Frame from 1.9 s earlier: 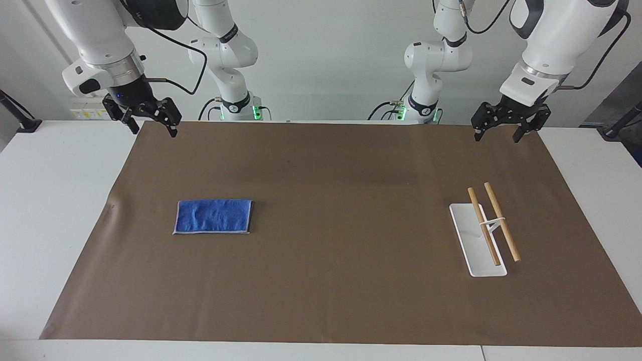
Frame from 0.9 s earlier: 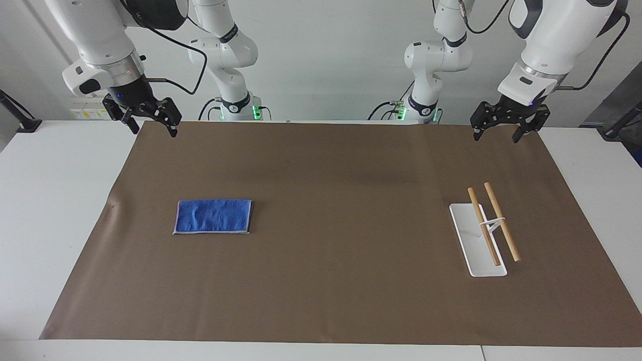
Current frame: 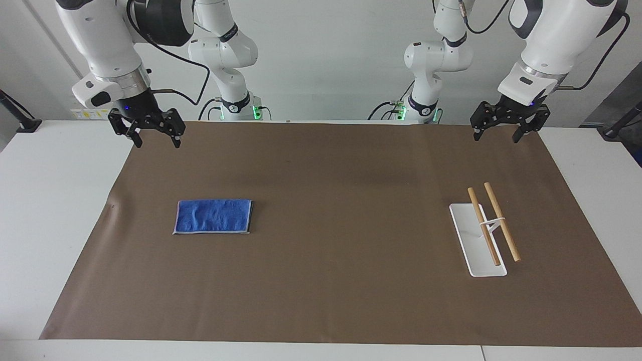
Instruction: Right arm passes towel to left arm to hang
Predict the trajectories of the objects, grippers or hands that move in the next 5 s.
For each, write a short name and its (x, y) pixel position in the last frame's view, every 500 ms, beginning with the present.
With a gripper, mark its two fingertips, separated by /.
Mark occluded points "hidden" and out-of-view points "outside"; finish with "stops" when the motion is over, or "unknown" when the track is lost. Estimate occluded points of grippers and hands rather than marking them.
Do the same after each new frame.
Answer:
blue towel: (213, 217) (213, 217) (213, 217) (213, 217) (213, 217) (213, 217) (215, 219) (218, 220) (213, 221) (249, 208) (292, 187)
robot's left gripper: (478, 138)/(514, 140) (478, 138)/(514, 140) (478, 138)/(514, 140) (479, 139)/(515, 140) (479, 139)/(515, 140) (479, 139)/(515, 140) (479, 139)/(515, 141) (478, 139)/(514, 141) (477, 139)/(512, 141) (467, 138)/(501, 142) (452, 139)/(483, 148)
robot's right gripper: (141, 144)/(177, 145) (159, 183)/(190, 181) (160, 212)/(188, 208) (177, 219)/(204, 214) (189, 223)/(216, 217) (190, 223)/(217, 218) (194, 224)/(213, 220) (204, 222)/(207, 221) (204, 213)/(207, 212) (237, 196)/(240, 195) (291, 178)/(293, 177)

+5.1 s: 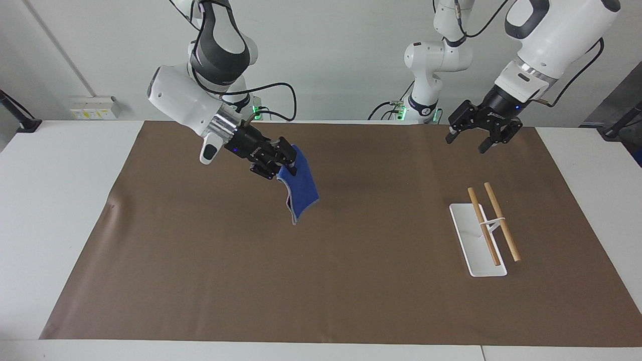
blue towel: (298, 183) (347, 159) (379, 135) (381, 132) (383, 131) (385, 132) (389, 137) (408, 161) (419, 174) (448, 201) (478, 216)
robot's left gripper: (450, 141)/(480, 150) (427, 148)/(447, 151) (414, 157)/(422, 153) (408, 159)/(411, 150) (397, 153)/(394, 142) (395, 154)/(393, 149) (400, 155)/(400, 155) (412, 162)/(412, 162) (428, 173)/(428, 173) (457, 203)/(457, 203) (497, 220)/(497, 220)
robot's right gripper: (296, 176)/(298, 174) (348, 152)/(349, 150) (379, 130)/(379, 128) (381, 127)/(381, 125) (382, 126)/(382, 124) (384, 125)/(384, 124) (381, 130)/(381, 127) (344, 167)/(359, 152) (277, 199)/(305, 185) (245, 191)/(277, 185) (205, 165)/(240, 165)

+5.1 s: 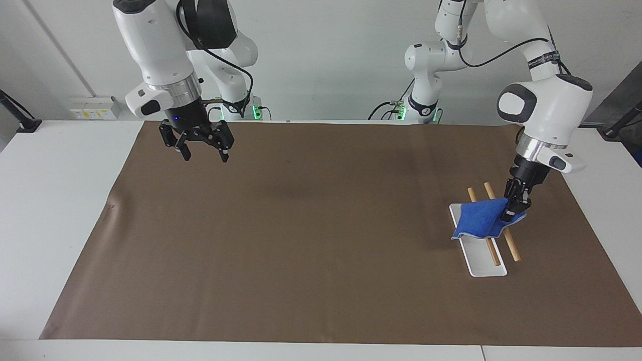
blue towel: (487, 219) (503, 217) (500, 222) (491, 227) stops
robot's left gripper: (506, 220)/(506, 220) (535, 217)/(534, 217) (538, 218)/(536, 215) (543, 220)/(538, 205) (554, 216)/(561, 203) (511, 194)/(542, 188) (483, 168)/(519, 168) (487, 147)/(523, 148) (491, 141)/(529, 142) (490, 139)/(527, 140) (490, 136)/(526, 136)
robot's right gripper: (189, 158)/(224, 159) (144, 129)/(179, 132) (147, 126)/(182, 129) (139, 126)/(174, 129) (142, 128)/(177, 131) (141, 129)/(175, 132) (143, 129)/(177, 133) stops

